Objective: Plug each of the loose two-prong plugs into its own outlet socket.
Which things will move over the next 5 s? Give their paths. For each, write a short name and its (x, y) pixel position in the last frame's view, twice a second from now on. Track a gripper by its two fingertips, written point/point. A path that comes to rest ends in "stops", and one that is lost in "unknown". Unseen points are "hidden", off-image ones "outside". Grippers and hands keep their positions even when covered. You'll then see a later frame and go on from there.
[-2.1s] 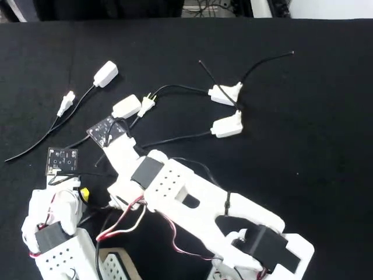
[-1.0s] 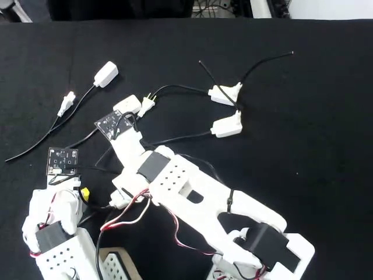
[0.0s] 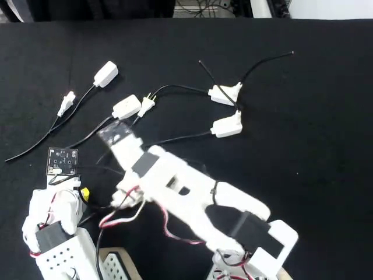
left gripper: (85, 192)/(77, 190) (85, 192)/(77, 190) (85, 192)/(77, 190) (85, 187)/(76, 185) (92, 160)/(81, 158) (127, 137)/(107, 128) (136, 111)/(116, 101) (132, 114)/(117, 103) (131, 110)/(118, 101) (133, 103)/(119, 95) (136, 95)/(119, 89)
right gripper: (133, 190)/(143, 180) (163, 172)/(174, 165) (194, 155)/(205, 150) (221, 139)/(233, 135) (231, 126)/(248, 124) (232, 129)/(249, 127) (234, 132)/(249, 130) (232, 134)/(247, 132) stops

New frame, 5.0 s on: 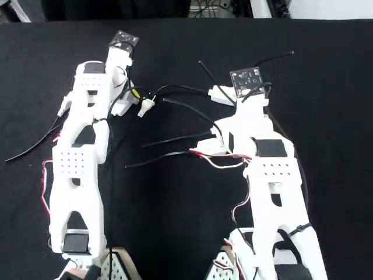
white outlet socket with black cord: (124, 105) hidden hidden hidden hidden hidden hidden hidden hidden hidden (117, 197)
left gripper: (136, 95)/(119, 89) (132, 99)/(117, 92) (128, 108)/(115, 101) (129, 140)/(116, 132) (133, 184)/(122, 173) (131, 199)/(120, 187) (139, 202)/(127, 190) (136, 213)/(124, 201) (135, 206)/(124, 195) (128, 197)/(117, 186) (129, 197)/(117, 186)

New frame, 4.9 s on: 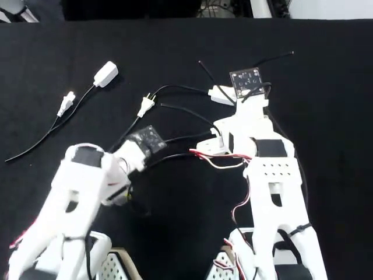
left gripper: (129, 195)/(117, 184) (129, 203)/(118, 192) (128, 203)/(116, 192) (122, 189)/(110, 180) (119, 180)/(104, 171) (122, 185)/(105, 173) (122, 186)/(109, 177) (134, 203)/(116, 187) (118, 197)/(104, 187) (101, 191)/(91, 187) (96, 190)/(87, 188)
right gripper: (232, 135)/(247, 133) (232, 135)/(247, 133) (232, 135)/(247, 133) (232, 135)/(247, 133) (232, 135)/(247, 133) (232, 135)/(247, 133) (231, 136)/(245, 133) (220, 133)/(234, 130) (184, 118)/(200, 115) (148, 103)/(165, 100) (138, 102)/(154, 101)

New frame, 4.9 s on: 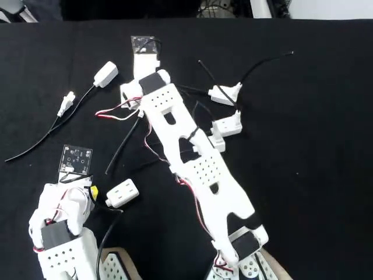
white two-prong plug with black cord: (145, 107) (145, 107) (143, 108) (138, 104) (126, 100) (127, 121) (127, 118) (125, 114) (119, 108) hidden hidden
right gripper: (137, 101)/(154, 100) (140, 106)/(154, 106) (138, 107)/(149, 106) (132, 103)/(143, 101) (122, 100)/(132, 94) (122, 120)/(132, 116) (122, 118)/(132, 113) (120, 114)/(129, 108) (115, 107)/(124, 101) (115, 127)/(124, 120) (119, 130)/(128, 123)

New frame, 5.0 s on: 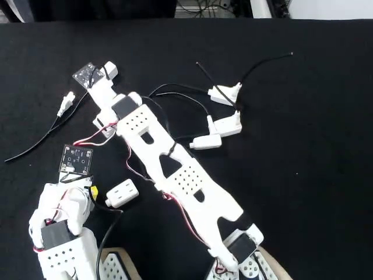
white two-prong plug with black cord: hidden hidden (124, 119) hidden hidden hidden hidden (173, 180) (172, 183) (170, 183) (169, 185)
right gripper: (119, 130)/(128, 123) (121, 127)/(130, 121) (119, 120)/(128, 113) (140, 146)/(147, 139) (160, 173)/(166, 165) (172, 188)/(178, 180) (172, 186)/(179, 178) (172, 183)/(180, 177) (169, 183)/(180, 181) (167, 181)/(177, 181) (166, 181)/(176, 182)

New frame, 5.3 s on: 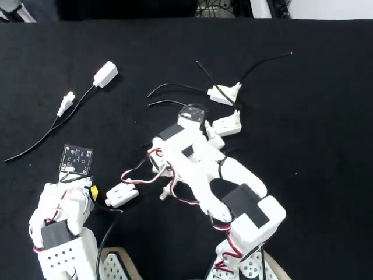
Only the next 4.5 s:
white two-prong plug with black cord: (168, 190) (167, 174) (171, 146) hidden (203, 185) (211, 189) hidden hidden hidden hidden
white outlet socket with black cord: (209, 145) hidden hidden (185, 132) (180, 150) stops
white two-prong plug with black cord: (210, 129) hidden hidden (162, 139) (161, 142) stops
right gripper: (166, 183)/(176, 185) (163, 171)/(173, 170) (167, 147)/(178, 141) (184, 133)/(195, 127) (197, 185)/(207, 179) (204, 188)/(214, 181) (210, 197)/(220, 190) (217, 207)/(226, 199) (219, 204)/(228, 196) (217, 203)/(226, 195)

